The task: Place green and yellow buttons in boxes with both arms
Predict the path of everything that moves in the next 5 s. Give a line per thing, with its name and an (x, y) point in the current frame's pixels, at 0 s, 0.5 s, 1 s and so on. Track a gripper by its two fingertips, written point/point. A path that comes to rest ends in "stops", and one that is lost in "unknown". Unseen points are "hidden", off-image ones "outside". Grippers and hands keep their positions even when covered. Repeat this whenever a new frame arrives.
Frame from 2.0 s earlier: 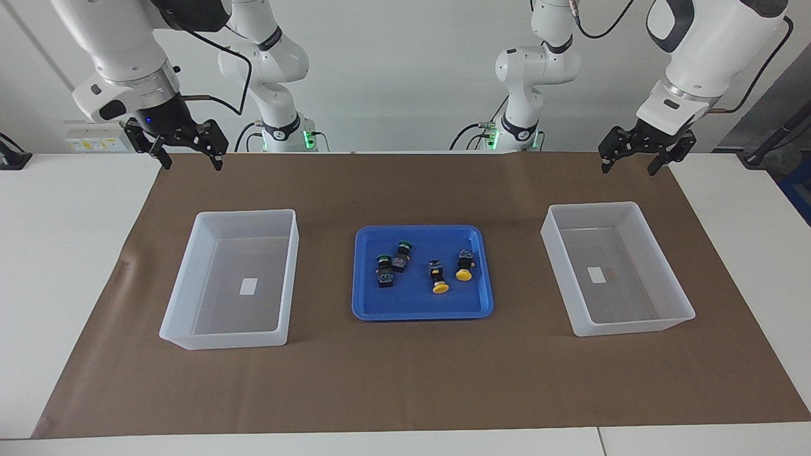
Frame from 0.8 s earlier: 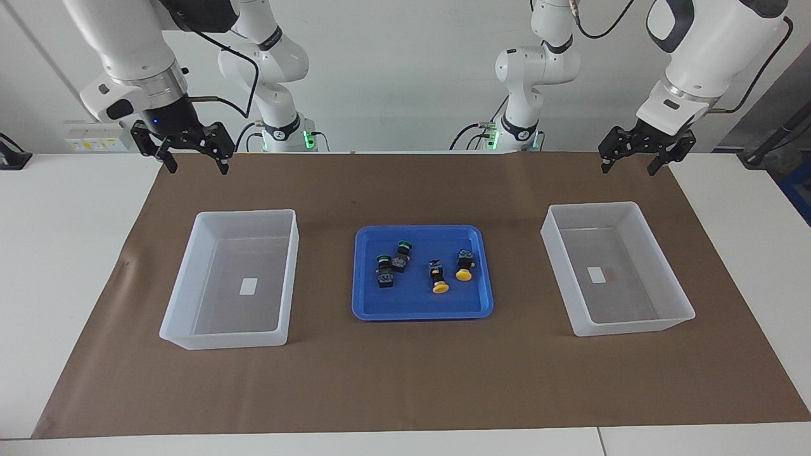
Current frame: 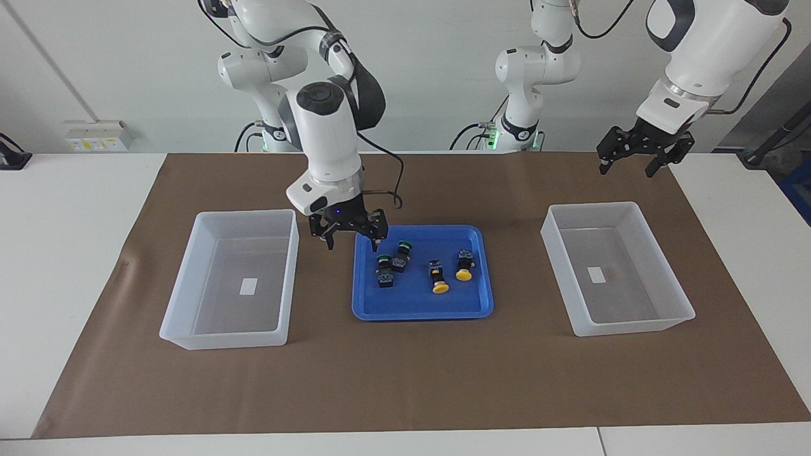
green button: (384, 271) (384, 271) (384, 271) (385, 271) (375, 275) (302, 268) (221, 278) (224, 292) (233, 298) stops
yellow button: (465, 266) (465, 266) (465, 266) (465, 266) (465, 266) (465, 266) (465, 266) (463, 266) (483, 264) (565, 258) (634, 272)
robot's left gripper: (605, 171)/(648, 173) (604, 171)/(647, 173) (565, 188)/(607, 193) (502, 223)/(539, 226) (482, 239)/(517, 242) (452, 250)/(486, 253) (441, 255)/(473, 257) (448, 259)/(467, 260) (469, 257)/(484, 257) (551, 248)/(567, 248) (618, 262)/(635, 262)
robot's right gripper: (333, 248)/(373, 250) (361, 270)/(398, 272) (367, 278)/(401, 280) (376, 278)/(395, 279) (369, 283)/(385, 284) (305, 273)/(323, 275) (216, 282)/(235, 283) (217, 299)/(235, 300) (214, 302)/(244, 304) (240, 272)/(280, 275) (336, 256)/(373, 260)

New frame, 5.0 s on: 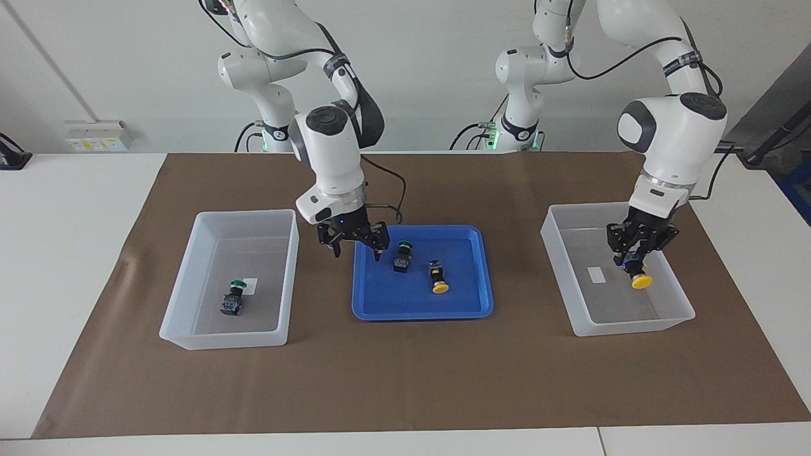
green button: (403, 257) (403, 257) (403, 257) (398, 258) (341, 249) (252, 252) (237, 262) (252, 269) stops
yellow button: (637, 272) (635, 288) (612, 304) (608, 310) stops
yellow button: (438, 277) (438, 277) (438, 277) (438, 277) (438, 277) (438, 277) (438, 277) (438, 277) (438, 277) (467, 278) (558, 277)
robot's left gripper: (620, 263)/(637, 263) (621, 278)/(637, 278) (598, 296)/(614, 297) (599, 304)/(629, 305) (597, 284)/(636, 287) (538, 265)/(577, 268) (457, 260)/(492, 259) (422, 271)/(454, 267) (423, 272)/(440, 270) (453, 270)/(465, 268) (548, 270)/(561, 268)
robot's right gripper: (339, 256)/(376, 259) (376, 261)/(411, 264) (385, 262)/(416, 264) (394, 264)/(408, 266) (329, 248)/(346, 251) (232, 252)/(250, 254) (234, 269)/(250, 270) (240, 272)/(258, 273) (224, 269)/(260, 272) (201, 240)/(241, 242) (177, 186)/(223, 189)

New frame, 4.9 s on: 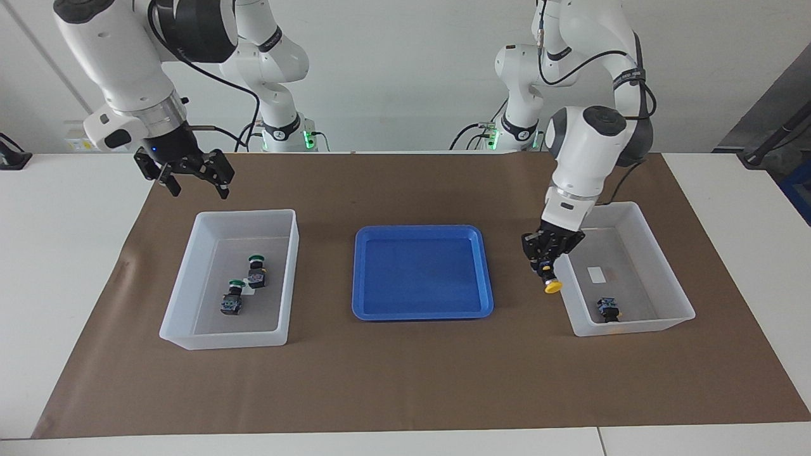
yellow button: (549, 276) (632, 287) (642, 296) (638, 308) (627, 301) stops
robot's left gripper: (537, 268)/(549, 266) (621, 277)/(634, 276) (635, 287)/(648, 287) (627, 303)/(641, 303) (620, 307)/(644, 307) (613, 301)/(651, 302) (608, 246)/(647, 248) (580, 204)/(620, 205) (587, 182)/(631, 184) (595, 181)/(638, 182) (597, 175)/(640, 178)
robot's right gripper: (178, 192)/(223, 194) (180, 178)/(225, 179) (172, 169)/(219, 170) (169, 166)/(217, 168) (170, 166)/(217, 167) (172, 165)/(218, 167) stops

